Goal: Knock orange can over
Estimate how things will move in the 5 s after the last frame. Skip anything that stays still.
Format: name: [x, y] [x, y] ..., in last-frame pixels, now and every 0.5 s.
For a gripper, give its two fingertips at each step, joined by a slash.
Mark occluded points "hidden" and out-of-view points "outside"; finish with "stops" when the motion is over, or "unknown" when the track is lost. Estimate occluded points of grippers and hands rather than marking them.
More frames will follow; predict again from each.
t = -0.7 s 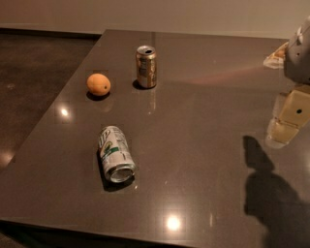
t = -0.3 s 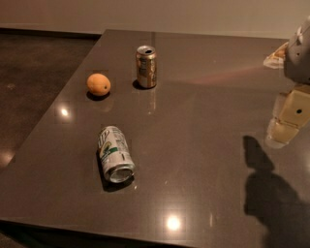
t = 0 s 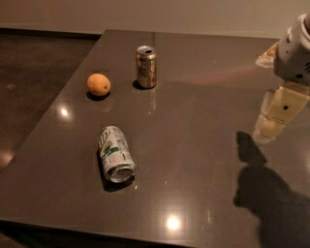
orange soda can: [146, 67] [146, 67] [146, 67] [146, 67] [146, 67] [146, 67] [147, 66] [148, 64] [154, 56] [162, 51] [172, 64]
robot gripper: [261, 139]/[258, 62] [220, 127]/[227, 59] [191, 114]/[205, 56] [168, 100]/[187, 54] [146, 87]/[169, 51] [138, 79]/[163, 47] [138, 72]/[155, 51] [140, 65]/[148, 55] [146, 57]/[152, 48] [155, 52]/[161, 42] [166, 66]/[171, 54]

